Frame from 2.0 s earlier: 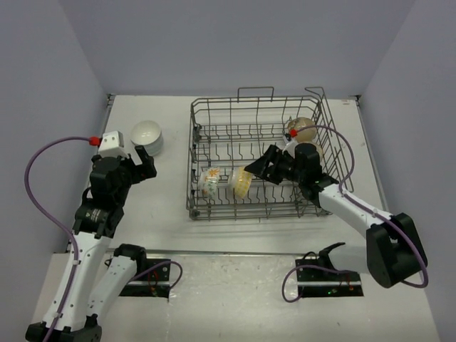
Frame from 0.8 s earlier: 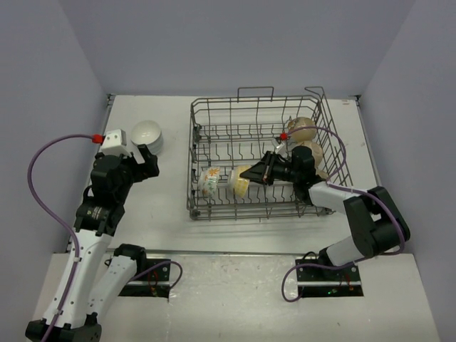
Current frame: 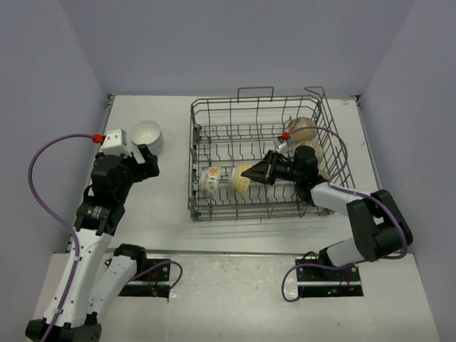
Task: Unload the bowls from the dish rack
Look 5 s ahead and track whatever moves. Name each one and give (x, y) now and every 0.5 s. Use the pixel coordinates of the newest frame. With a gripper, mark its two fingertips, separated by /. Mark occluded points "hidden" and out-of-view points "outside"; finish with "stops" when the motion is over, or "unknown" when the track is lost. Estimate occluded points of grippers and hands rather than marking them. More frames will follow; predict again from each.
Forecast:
yellow patterned bowl: (240, 179) (241, 178) (242, 176) (240, 163) (242, 149) (238, 155) (245, 154) (247, 152) (161, 157) (157, 179) (161, 190)
robot's left gripper: (128, 161)/(155, 156) (128, 161)/(155, 156) (128, 161)/(155, 156) (128, 161)/(155, 156) (128, 161)/(155, 156) (191, 104)/(220, 107) (219, 135)/(248, 143) (231, 146)/(231, 146) (143, 152)/(143, 152) (141, 190)/(141, 190) (149, 198)/(149, 197)
robot's right gripper: (242, 174)/(242, 174) (243, 171)/(243, 172) (244, 169)/(244, 169) (243, 164)/(243, 165) (247, 144)/(247, 144) (232, 173)/(232, 172) (239, 178)/(239, 177) (237, 173)/(238, 172) (243, 162)/(265, 136) (252, 152)/(274, 139) (223, 164)/(233, 160)

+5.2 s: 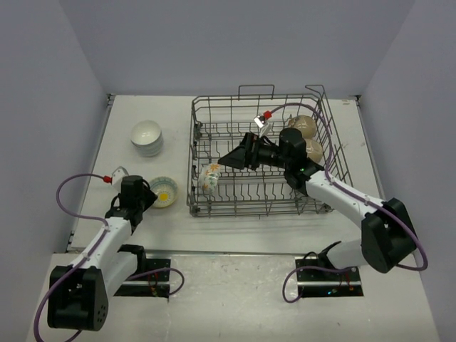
white floral bowl: (209, 178) (209, 178) (209, 178) (209, 178) (209, 178) (208, 177) (207, 173) (205, 160) (216, 148) (237, 152) (242, 151)
robot's left gripper: (145, 199)/(152, 192) (129, 181)/(147, 164) (101, 152)/(127, 139) (110, 164)/(136, 153) (111, 164)/(138, 154) (113, 165)/(139, 155) (113, 165)/(139, 155) (113, 164)/(139, 154) (130, 110)/(159, 106) (207, 130)/(234, 136) (218, 139)/(228, 141)
robot's right gripper: (219, 161)/(228, 161) (220, 166)/(228, 171) (215, 171)/(220, 175) (211, 171)/(213, 174) (210, 172)/(210, 173) (210, 172)/(210, 172) (210, 170)/(210, 170) (209, 158)/(209, 158) (206, 145)/(206, 144) (235, 174)/(235, 173) (236, 172)/(236, 171)

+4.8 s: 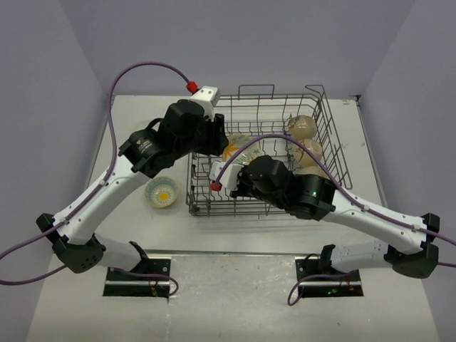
white floral bowl: (242, 151) (243, 151) (235, 147) (210, 156) (177, 170) (160, 182) (161, 186) (162, 189) stops
robot's left gripper: (214, 138)/(228, 142) (223, 141)/(228, 142) (227, 142)/(227, 142) (137, 145)/(137, 145) (142, 181)/(142, 181) (147, 190)/(147, 190) (147, 190)/(147, 190) (147, 194)/(148, 193) (144, 195)/(150, 189) (130, 186)/(149, 170) (137, 139)/(161, 134)
robot's right gripper: (236, 172)/(236, 171) (236, 172)/(236, 170) (235, 170)/(236, 169) (244, 163)/(266, 137) (255, 169)/(279, 146) (253, 171)/(276, 148) (250, 173)/(273, 148) (250, 174)/(272, 149) (251, 173)/(274, 148) (257, 162)/(283, 143) (273, 131)/(301, 124)

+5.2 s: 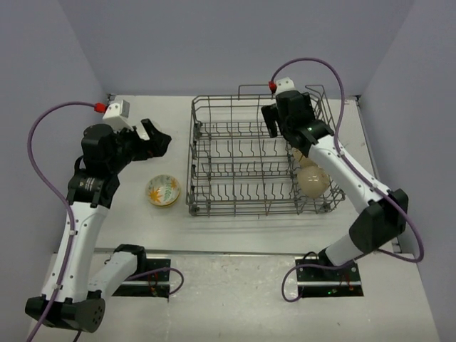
robot's left gripper: (145, 139)/(169, 137) (142, 158)/(167, 155) (139, 158)/(165, 155) (139, 159)/(165, 156) (140, 159)/(167, 156) (142, 159)/(168, 157) (143, 159)/(169, 158) (145, 159)/(171, 158) stops
robot's right gripper: (277, 125)/(303, 116) (277, 126)/(298, 111) (288, 130)/(307, 117) (289, 131)/(308, 117) (292, 129)/(310, 116) (296, 126)/(312, 114) (298, 123)/(309, 114) (302, 119)/(310, 113) (310, 114)/(312, 112) (311, 114)/(313, 113) (315, 116)/(316, 116)

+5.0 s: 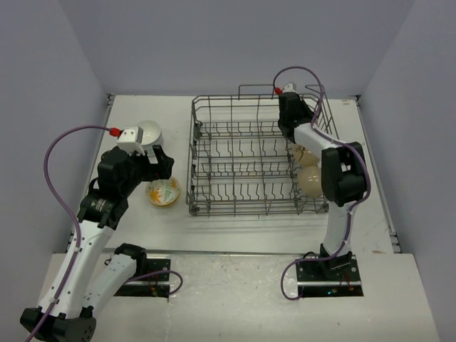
beige bowl: hidden hidden (308, 120) (311, 111) (308, 104) (284, 103) (258, 117) (242, 120) (127, 132) (116, 179) (125, 178)
robot's left gripper: (147, 159)/(172, 159) (147, 159)/(172, 159) (146, 159)/(172, 159) (146, 159)/(172, 159) (144, 159)/(170, 159) (177, 125)/(202, 125) (229, 117)/(252, 120) (234, 117)/(236, 117) (105, 144)/(106, 143) (113, 192)/(114, 191) (120, 190)/(121, 189)
robot's right gripper: (315, 116)/(316, 116) (316, 116)/(317, 115) (317, 111)/(318, 110) (318, 98)/(319, 97) (316, 91)/(317, 90) (299, 99)/(300, 99) (272, 112)/(273, 112) (268, 115)/(270, 114) (271, 117)/(297, 116) (287, 131)/(313, 128) (284, 133)/(310, 129)

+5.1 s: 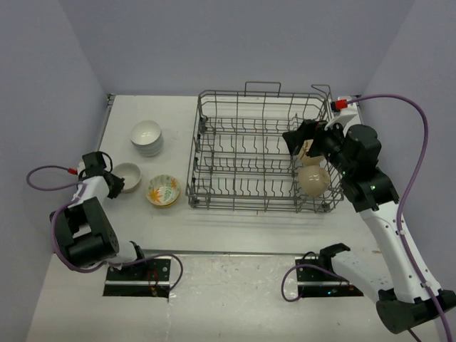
robot's left gripper: (119, 190)/(120, 188) (99, 182)/(113, 161) (109, 166)/(136, 154) (120, 170)/(147, 162) (122, 170)/(149, 163) (123, 170)/(151, 163) (125, 169)/(153, 163) (127, 169)/(154, 163) stops
robot's right gripper: (284, 133)/(310, 129) (288, 130)/(316, 129) (283, 133)/(310, 129) (295, 150)/(317, 141) (296, 151)/(316, 140) (303, 149)/(321, 139) (311, 148)/(326, 139) (315, 144)/(328, 136) (323, 141)/(327, 138) (325, 141)/(326, 140) (325, 137)/(326, 136)

